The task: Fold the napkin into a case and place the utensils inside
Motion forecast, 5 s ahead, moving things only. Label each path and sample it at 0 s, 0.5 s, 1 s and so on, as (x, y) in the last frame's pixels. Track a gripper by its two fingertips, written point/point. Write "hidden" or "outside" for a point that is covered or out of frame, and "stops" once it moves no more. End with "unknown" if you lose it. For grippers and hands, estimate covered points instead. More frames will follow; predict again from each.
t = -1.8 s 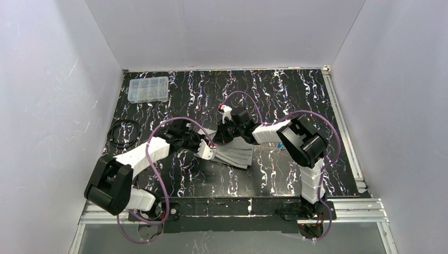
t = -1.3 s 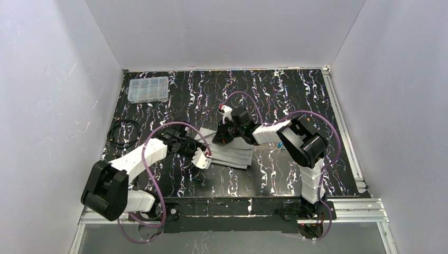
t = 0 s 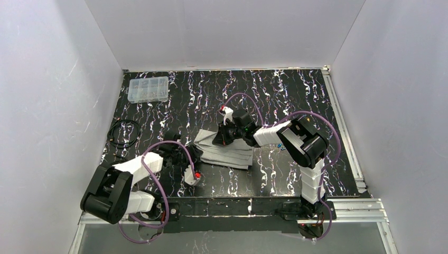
gray napkin: (226, 149) (226, 151) (225, 152) (225, 152) (225, 153) (227, 156) (227, 158) (226, 158) (223, 159) stops
left gripper: (194, 159)/(202, 152) (194, 159)/(201, 152) (194, 159)/(199, 152) (195, 160)/(199, 153) (195, 159)/(199, 152) (198, 155)/(201, 149) (196, 157)/(201, 151) (194, 160)/(200, 153) (190, 163)/(198, 155) (185, 165)/(196, 157) (186, 164)/(194, 157)
right gripper: (213, 143)/(223, 145) (213, 144)/(223, 146) (212, 145)/(223, 147) (212, 145)/(223, 148) (212, 146)/(223, 149) (213, 149)/(225, 153) (214, 147)/(227, 155) (216, 141)/(227, 151) (215, 144)/(225, 153) (212, 148)/(222, 157) (206, 149)/(216, 155)

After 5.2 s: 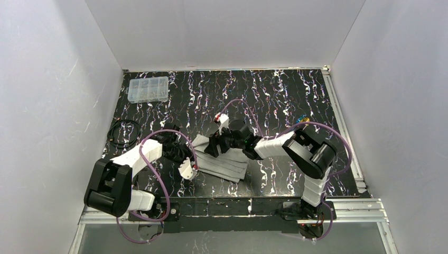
right gripper: (205, 151)/(216, 157) (204, 152)/(214, 159) (207, 155)/(218, 163) (211, 153)/(222, 163) (211, 165)/(220, 177) (203, 180)/(209, 192) (201, 186)/(205, 195) (203, 186)/(206, 195) (204, 186)/(207, 195) (207, 182)/(212, 192) (208, 175)/(214, 188)

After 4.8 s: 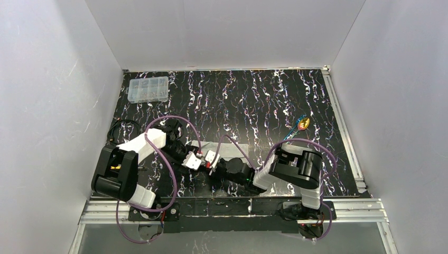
left gripper: (190, 159)/(197, 149) (190, 159)/(196, 152) (192, 158)/(197, 151) (192, 156)/(197, 148) (193, 157)/(197, 149) (193, 161)/(196, 152) (193, 166)/(195, 156) (196, 164)/(197, 154) stops
right gripper: (209, 177)/(214, 189) (207, 173)/(214, 185) (207, 176)/(215, 188) (204, 182)/(209, 192) (205, 180)/(210, 189) (203, 173)/(210, 183) (201, 165)/(209, 176) (204, 167)/(211, 176) (205, 168)/(211, 177) (206, 170)/(212, 178) (208, 172)/(215, 181)

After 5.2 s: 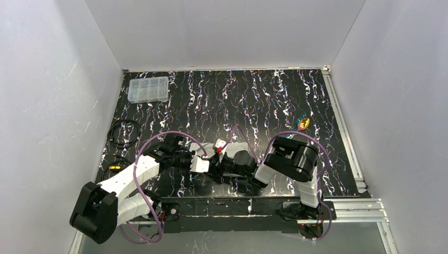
right gripper: (209, 173)/(218, 183) (207, 170)/(217, 180) (206, 167)/(216, 177) (205, 164)/(216, 174) (205, 164)/(216, 174) (205, 164)/(216, 174) (204, 164)/(216, 174) (206, 166)/(214, 175) (205, 165)/(214, 174) (205, 167)/(213, 174) (204, 172)/(212, 179)

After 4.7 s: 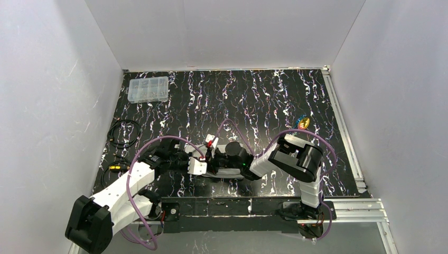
left gripper: (194, 168)/(196, 158) (194, 168)/(196, 158) (194, 167)/(196, 156) (194, 167)/(195, 152) (194, 166)/(195, 149) (193, 166)/(197, 151) (193, 167)/(197, 152) (190, 167)/(196, 155) (181, 163)/(194, 154) (181, 159)/(196, 150) (183, 157)/(198, 148)
right gripper: (205, 168)/(213, 175) (204, 174)/(212, 182) (203, 173)/(211, 179) (203, 171)/(212, 177) (203, 171)/(212, 176) (201, 172)/(210, 177) (199, 172)/(210, 178) (197, 168)/(212, 176) stops

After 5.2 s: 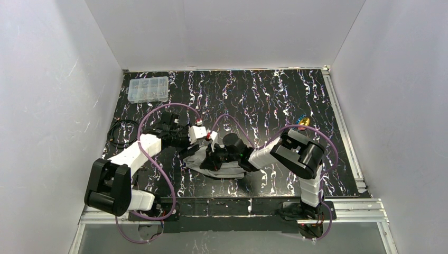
left gripper: (183, 156)/(199, 148) (184, 147)/(198, 139) (185, 137)/(197, 129) (187, 152)/(201, 144) (189, 156)/(202, 150) (189, 156)/(202, 150) (189, 156)/(200, 150) (189, 156)/(199, 149) (190, 156)/(199, 149) (190, 157)/(199, 151) (190, 162)/(195, 154)
right gripper: (200, 167)/(214, 171) (199, 166)/(214, 170) (198, 164)/(213, 168) (198, 163)/(213, 167) (199, 162)/(214, 165) (199, 161)/(214, 164) (199, 160)/(214, 162) (199, 158)/(214, 160) (199, 157)/(215, 155) (201, 156)/(216, 153) (208, 150)/(216, 150)

